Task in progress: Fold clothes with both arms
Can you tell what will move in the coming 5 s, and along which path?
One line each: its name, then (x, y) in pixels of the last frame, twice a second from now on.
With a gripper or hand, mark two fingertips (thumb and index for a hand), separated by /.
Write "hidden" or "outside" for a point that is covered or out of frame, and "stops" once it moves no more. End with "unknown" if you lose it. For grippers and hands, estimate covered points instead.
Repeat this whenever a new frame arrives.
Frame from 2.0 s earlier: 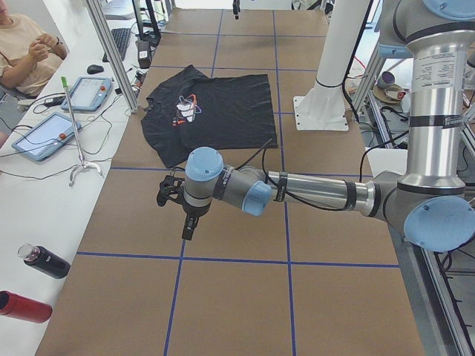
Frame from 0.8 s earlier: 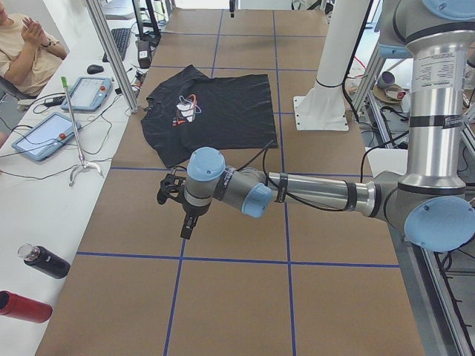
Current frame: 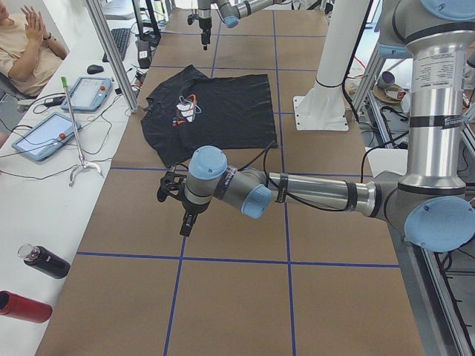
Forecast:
hand on the left: (27, 18)/(27, 7) (26, 18)/(25, 7) (25, 19)/(26, 8) (24, 20)/(28, 9) (22, 19)/(27, 9) (18, 19)/(25, 9) (17, 18)/(25, 10) (25, 22)/(33, 15) (18, 18)/(24, 9) (12, 14)/(17, 3) (18, 17)/(23, 7)
hand on the right: (36, 19)/(32, 7) (34, 19)/(28, 7) (35, 19)/(30, 9) (36, 20)/(32, 10) (35, 22)/(31, 12) (33, 23)/(28, 15) (32, 23)/(25, 16) (31, 19)/(23, 11) (30, 20)/(22, 13) (28, 21)/(22, 15) (32, 21)/(26, 15)
robot's left gripper: (185, 231)/(194, 207) (189, 225)/(197, 200) (197, 221)/(206, 197) (199, 219)/(207, 195) (198, 216)/(207, 192) (198, 215)/(207, 192) (198, 215)/(207, 191) (198, 214)/(207, 190) (196, 212)/(206, 189) (196, 210)/(206, 187) (186, 200)/(196, 178)
robot's right gripper: (206, 51)/(209, 45) (201, 62)/(203, 56) (197, 63)/(198, 57) (194, 65)/(195, 59) (192, 65)/(192, 60) (191, 67)/(192, 62) (190, 66)/(190, 65) (188, 67)/(188, 67) (186, 79)/(186, 79) (182, 84)/(182, 84) (184, 89)/(185, 87)

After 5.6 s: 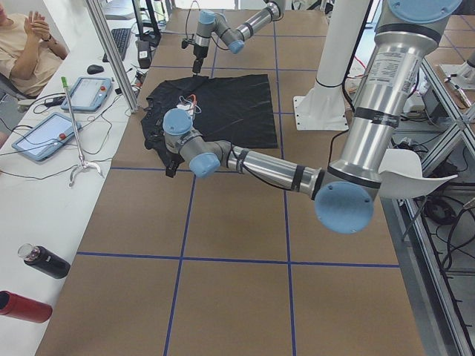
hand on the left: (26, 20)/(31, 12) (31, 23)/(40, 21) (24, 16)/(30, 11) (17, 10)/(20, 1) (22, 14)/(26, 6) (27, 18)/(32, 11) (22, 15)/(26, 7) (17, 10)/(20, 2) (20, 10)/(23, 2) stops
hand on the right: (36, 20)/(32, 15) (36, 19)/(32, 11) (36, 24)/(31, 22) (36, 29)/(30, 30) (36, 24)/(30, 22) (37, 19)/(31, 14) (36, 22)/(29, 20) (34, 27)/(26, 29) stops
robot's left gripper: (172, 171)/(181, 152) (165, 167)/(172, 151) (163, 165)/(168, 153) (164, 165)/(167, 156) (166, 167)/(169, 160) (167, 168)/(170, 161) (169, 167)/(170, 164) (167, 166)/(167, 165) (161, 163)/(161, 163) (153, 156)/(153, 156) (160, 132)/(160, 132)
robot's right gripper: (197, 77)/(200, 71) (208, 61)/(211, 57) (214, 56)/(217, 52) stops

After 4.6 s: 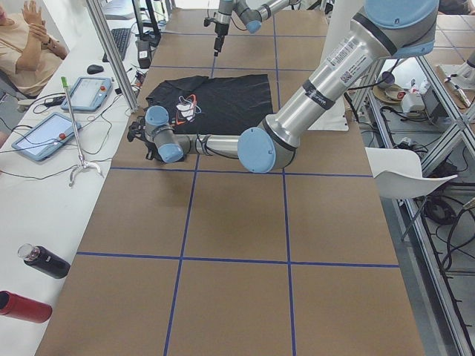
hand on the left: (23, 10)/(26, 1) (22, 10)/(25, 2) (21, 10)/(24, 2) (20, 10)/(23, 2) (22, 10)/(26, 3) (24, 9)/(30, 3) (26, 9)/(32, 3) (27, 10)/(34, 4) (25, 12)/(33, 6) (23, 14)/(31, 8) (23, 15)/(32, 10)
robot's left gripper: (152, 152)/(152, 152) (164, 128)/(164, 128) (172, 118)/(172, 118) (169, 115)/(169, 115) (170, 114)/(170, 114) (175, 117)/(174, 107) (189, 116)/(189, 101) (201, 118)/(201, 101) stops
robot's right gripper: (217, 56)/(220, 52) (216, 56)/(219, 52) (216, 57)/(219, 53) (216, 58)/(220, 53) (216, 59)/(220, 54) (214, 60)/(219, 56) (224, 67)/(231, 65) (245, 71)/(254, 67) (260, 76)/(268, 71) (262, 76)/(269, 71) (264, 77)/(271, 72)

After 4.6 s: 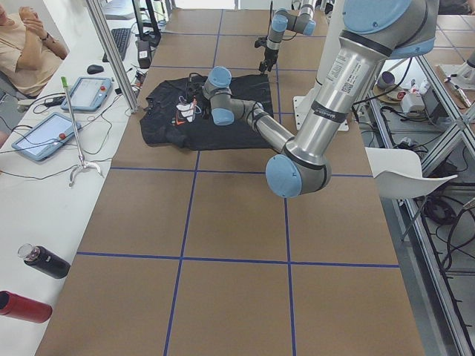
black printed T-shirt: (209, 113) (209, 113) (209, 113) (209, 112) (209, 112) (212, 112) (217, 111) stops
robot's left gripper: (202, 115)/(203, 98) (202, 116)/(202, 99) (202, 117)/(202, 100) (203, 120)/(203, 103) (204, 120)/(204, 102) (221, 123)/(218, 105) (250, 140)/(245, 123) (268, 146)/(262, 133) (275, 147)/(271, 137) (279, 149)/(275, 140) (281, 150)/(277, 142)
robot's right gripper: (262, 76)/(269, 71) (265, 77)/(271, 73) (266, 77)/(271, 73) (268, 76)/(269, 76) (269, 75)/(269, 74) (279, 72)/(279, 72) (285, 71)/(285, 71) stops

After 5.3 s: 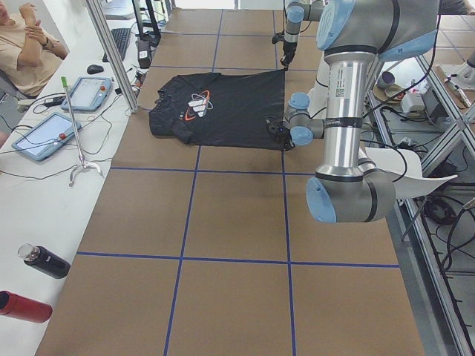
black printed T-shirt: (220, 110) (220, 110) (221, 109) (223, 109) (220, 109) (214, 109) (209, 110) (204, 109) (201, 109) stops
hand on the left: (22, 10)/(32, 4) (23, 11)/(33, 6) (24, 13)/(33, 7) (24, 15)/(33, 10) (25, 16)/(34, 11) (27, 17)/(37, 12) (29, 17)/(39, 13) (31, 19)/(41, 14) (31, 20)/(41, 15) (28, 19)/(38, 14) (26, 18)/(36, 13)
hand on the right: (34, 26)/(25, 28) (35, 22)/(26, 24) (35, 19)/(27, 20) (35, 17)/(27, 17) (37, 16)/(29, 15) (39, 16)/(31, 14) (41, 16)/(33, 13) (42, 17)/(34, 15) stops
robot's left gripper: (282, 150)/(278, 143) (283, 149)/(280, 144) (282, 144)/(282, 143) (285, 138)/(285, 138) (296, 126)/(295, 126) (281, 116)/(281, 116) (236, 119)/(235, 118) (209, 125)/(209, 125) (193, 126)/(192, 126) (182, 129)/(182, 129) (175, 140)/(175, 140)
robot's right gripper: (286, 71)/(286, 71) (286, 71)/(286, 71) (286, 71)/(286, 71) (287, 68)/(287, 68) (292, 65)/(292, 65) (277, 63)/(277, 63) (247, 60)/(247, 60) (228, 52)/(228, 52) (209, 54)/(209, 54) (197, 62)/(197, 62) (191, 66)/(191, 66)

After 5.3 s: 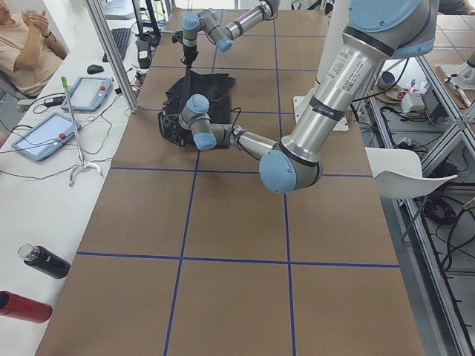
hand on the left: (25, 17)/(34, 13) (24, 15)/(33, 10) (22, 12)/(30, 7) (20, 9)/(27, 3) (26, 16)/(35, 11) (28, 18)/(38, 13) (26, 16)/(35, 11) (24, 15)/(32, 9) (24, 14)/(30, 7) (23, 13)/(29, 6) (22, 12)/(27, 4)
robot's left gripper: (174, 141)/(174, 141) (170, 142)/(170, 141) (165, 144)/(164, 137) (165, 140)/(163, 132) (165, 139)/(163, 130) (165, 138)/(164, 130) (165, 139)/(164, 131) (166, 140)/(164, 132) stops
robot's right gripper: (190, 68)/(190, 68) (188, 69)/(189, 69) (184, 71)/(191, 66) (204, 70)/(212, 66) (222, 72)/(232, 69) (230, 78)/(239, 75) (232, 81)/(239, 78) (235, 80)/(235, 80) (235, 79)/(235, 79) (235, 77)/(237, 77) (231, 78)/(239, 76)

